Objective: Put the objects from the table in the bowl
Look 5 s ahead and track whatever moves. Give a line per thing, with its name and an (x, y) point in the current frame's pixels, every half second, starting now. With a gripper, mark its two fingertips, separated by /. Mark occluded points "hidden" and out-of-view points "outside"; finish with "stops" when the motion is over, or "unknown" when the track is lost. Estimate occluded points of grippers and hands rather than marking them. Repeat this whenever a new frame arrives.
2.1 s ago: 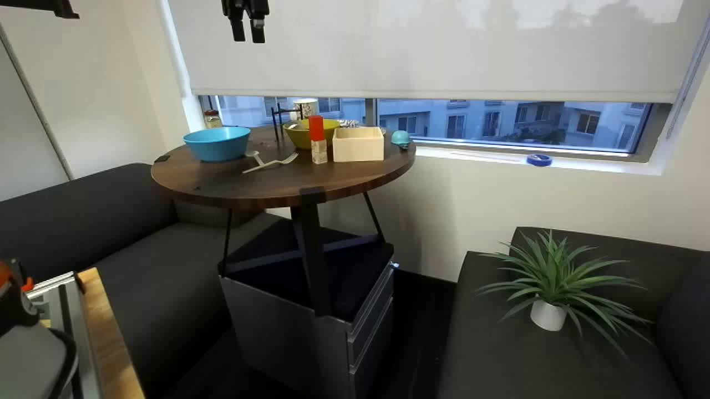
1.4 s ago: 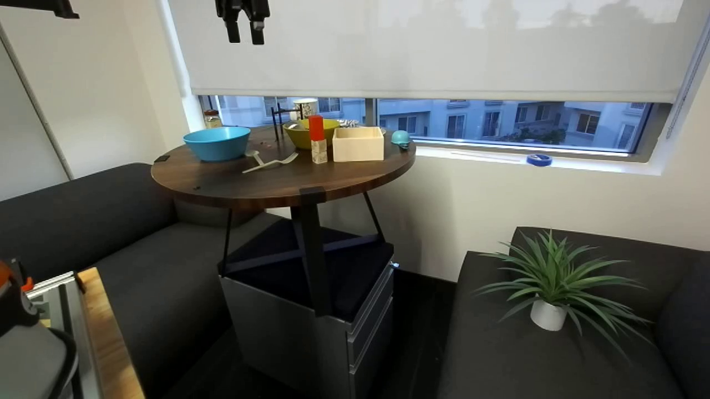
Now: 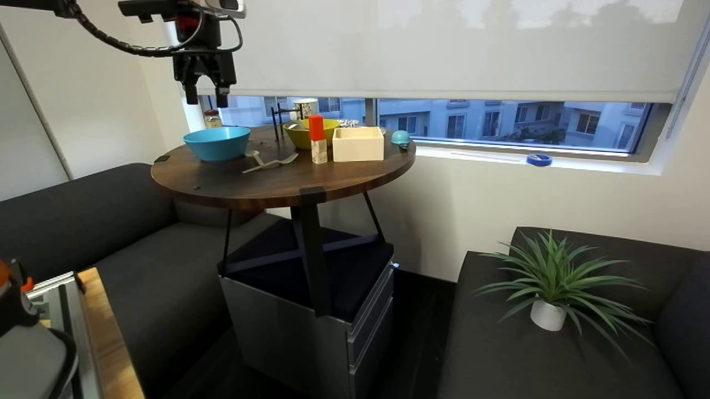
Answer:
gripper: (224, 107)/(195, 104) (209, 120)/(182, 119) (202, 126)/(174, 121) (191, 147)/(165, 138) (196, 172)/(172, 162) (200, 183)/(181, 173) (200, 182)/(191, 177) (199, 185)/(189, 179) (190, 186)/(183, 180) stops

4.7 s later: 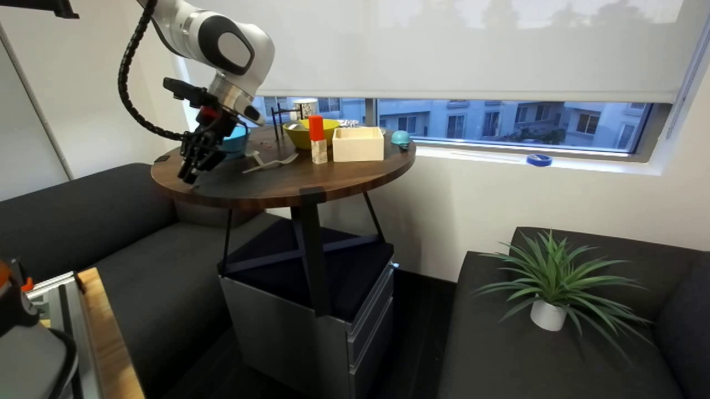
gripper: (188, 183)/(183, 179) (190, 185)/(182, 179) (191, 186)/(184, 181) (191, 187)/(186, 184) (193, 187)/(190, 185) (196, 185)/(195, 185) (203, 170)/(203, 170) (196, 162)/(196, 162) (186, 157)/(185, 157) (201, 156)/(186, 155) (217, 147)/(193, 144)

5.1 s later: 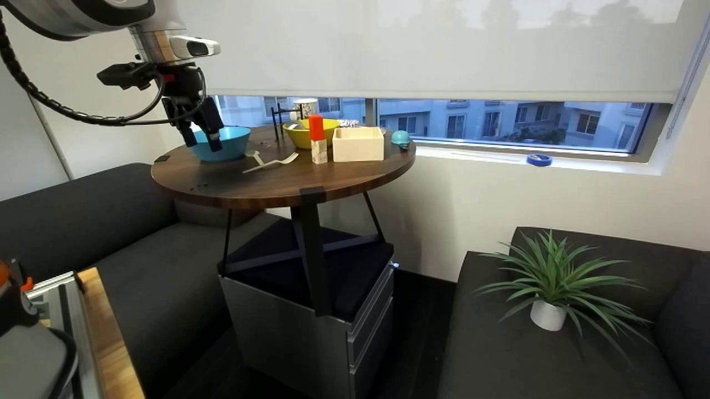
gripper: (217, 150)/(194, 146) (219, 170)/(194, 165) (216, 185)/(198, 181) (213, 187)/(199, 184) (211, 186)/(199, 184) (208, 185)/(203, 184) (207, 185)/(205, 185) (209, 173)/(208, 173) (220, 129)/(218, 130) (221, 123)/(219, 123) (230, 120)/(213, 120)

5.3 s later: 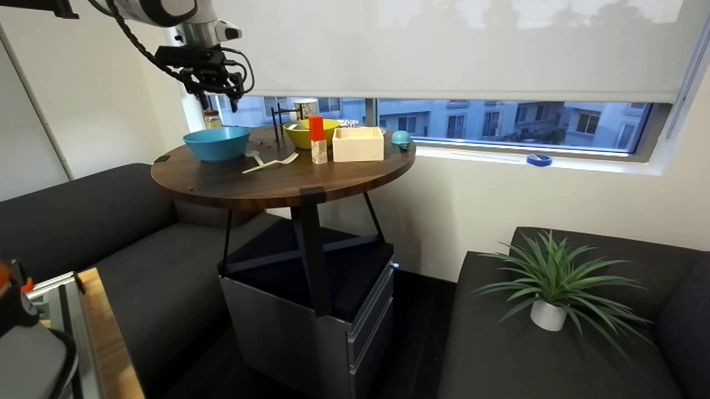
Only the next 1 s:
gripper: (234, 111)/(208, 109) (235, 77)/(207, 75) (222, 53)/(200, 52)

